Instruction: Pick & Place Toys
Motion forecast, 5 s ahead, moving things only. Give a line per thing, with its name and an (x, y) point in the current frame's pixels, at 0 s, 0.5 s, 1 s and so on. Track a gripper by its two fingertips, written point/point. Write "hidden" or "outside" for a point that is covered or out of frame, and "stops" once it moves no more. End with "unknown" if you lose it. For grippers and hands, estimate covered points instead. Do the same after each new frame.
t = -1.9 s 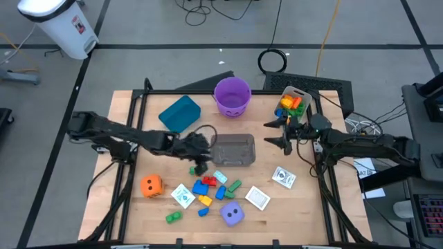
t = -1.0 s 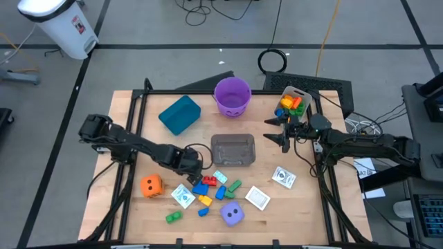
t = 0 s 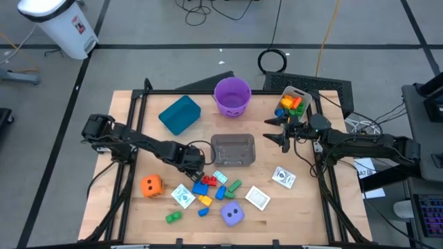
small green brick: hidden (222, 157) (243, 147) (245, 151) (245, 150) (246, 145) (252, 136) (265, 125) (282, 112) (284, 111) (286, 111)
robot's left gripper: (189, 167)/(192, 170) (223, 154)/(226, 158) (243, 147)/(244, 152) (245, 151)/(246, 155) (245, 151)/(246, 155) (242, 143)/(243, 148) (239, 144)/(239, 149) (224, 134)/(226, 139) (203, 123)/(205, 128) stops
robot's right gripper: (264, 133)/(264, 122) (262, 146)/(261, 133) (251, 156)/(253, 142) (241, 156)/(244, 142) (241, 153)/(242, 147) (242, 149)/(243, 144) (246, 141)/(248, 136) (268, 117)/(271, 113) (280, 112)/(283, 110) (279, 114)/(285, 110) (269, 120)/(273, 112)

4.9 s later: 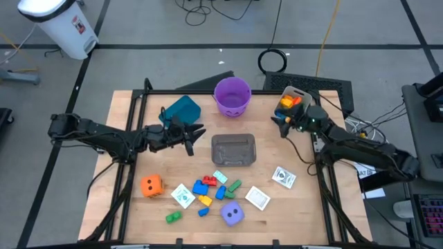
bright green brick: (174, 217) (174, 217) hidden hidden hidden (215, 194) (219, 162) (209, 141) (210, 126) (236, 129) (240, 129)
robot's left gripper: (204, 125)/(206, 129) (205, 168)/(203, 173) (173, 195)/(177, 208) (166, 209)/(172, 221) (173, 216)/(176, 222) (215, 193)/(216, 200) (228, 160)/(229, 167) (196, 131)/(197, 137) (219, 125)/(219, 131) (243, 130)/(241, 136) (246, 130)/(245, 136)
robot's right gripper: (271, 117)/(276, 111) (266, 127)/(268, 118) (266, 127)/(268, 118) (265, 130)/(267, 121) (265, 133)/(266, 124) (265, 143)/(265, 132) (264, 144)/(265, 133) (264, 138)/(266, 126) (260, 123)/(263, 113) (249, 133)/(251, 119) (238, 135)/(239, 122)

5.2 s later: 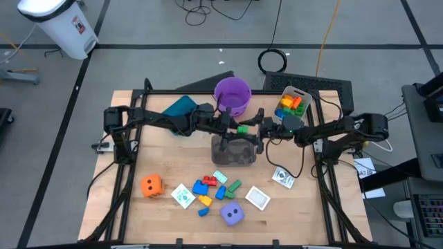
bright green brick: (242, 129) (245, 126) (262, 114) (287, 102) (293, 107) (294, 111) hidden hidden hidden hidden hidden
robot's left gripper: (246, 130)/(245, 136) (246, 126)/(246, 134) (240, 119)/(240, 131) (239, 120)/(240, 133) (239, 120)/(240, 133) (228, 127)/(229, 139) (205, 168)/(203, 182) (199, 180)/(196, 193) (200, 180)/(198, 194) (202, 180)/(200, 192) (197, 179)/(197, 187)
robot's right gripper: (238, 133)/(239, 124) (239, 130)/(240, 126) (258, 112)/(260, 108) (288, 101)/(292, 99) (288, 100)/(296, 96) (270, 108)/(276, 101) (266, 112)/(271, 104) (266, 112)/(271, 105) (263, 117)/(268, 109) stops

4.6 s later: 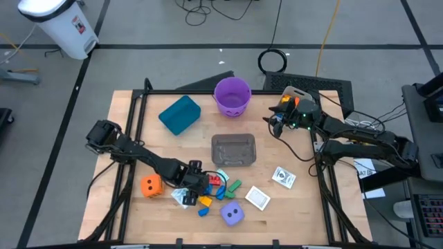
large blue brick: (204, 187) (205, 187) (205, 186) (207, 185) (211, 175) (217, 161) (222, 151) (223, 148) (224, 147) (234, 138) (262, 116)
robot's left gripper: (202, 180)/(200, 192) (197, 179)/(196, 186) (198, 181)/(198, 182) (201, 178)/(201, 178) (203, 169)/(203, 169) (216, 152)/(216, 152) (216, 142)/(216, 142) (217, 139)/(217, 139) (217, 138)/(218, 139) (218, 134)/(221, 141) (219, 133)/(223, 146)
robot's right gripper: (263, 117)/(268, 109) (263, 117)/(268, 109) (263, 117)/(268, 109) (263, 117)/(268, 109) (262, 120)/(266, 111) (244, 137)/(245, 127) (232, 157)/(229, 145) (222, 157)/(220, 145) (222, 154)/(221, 148) (228, 146)/(227, 142) (260, 116)/(262, 113)

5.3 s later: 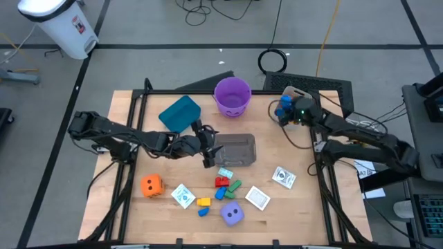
robot's left gripper: (219, 132)/(223, 145) (220, 131)/(224, 145) (220, 132)/(224, 146) (220, 133)/(224, 145) (220, 133)/(224, 145) (220, 133)/(224, 145) (220, 133)/(224, 145) (223, 154)/(223, 166) (203, 191)/(201, 203) (205, 197)/(202, 209) (205, 194)/(202, 206)
robot's right gripper: (284, 107)/(288, 105) (292, 101)/(296, 100) (288, 101)/(298, 98) (281, 110)/(289, 107) (292, 114)/(292, 114) (296, 105)/(297, 105) (298, 102)/(298, 102) (285, 107)/(285, 106) (281, 107)/(281, 107) (278, 109)/(278, 109) (277, 110)/(277, 110)

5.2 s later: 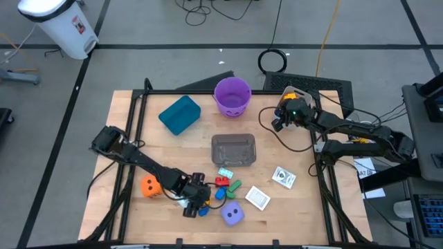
yellow brick: (204, 201) (205, 199) (220, 166) (233, 136) (238, 128) (240, 128) (243, 127) (244, 130) stops
robot's left gripper: (205, 195)/(202, 206) (204, 196)/(203, 202) (216, 160)/(217, 166) (234, 133)/(235, 140) (226, 112)/(227, 117) (226, 123)/(227, 128) (242, 130)/(242, 135) (245, 135)/(245, 141) (246, 136)/(245, 142) (246, 135)/(245, 141) (245, 130)/(246, 141)
robot's right gripper: (277, 110)/(277, 110) (277, 110)/(277, 110) (274, 110)/(274, 109) (264, 112)/(264, 112) (264, 112)/(264, 112) (255, 117)/(255, 117) (248, 136)/(248, 129) (248, 134)/(250, 119) (242, 138)/(243, 123) (241, 135)/(242, 126) (244, 133)/(244, 129)

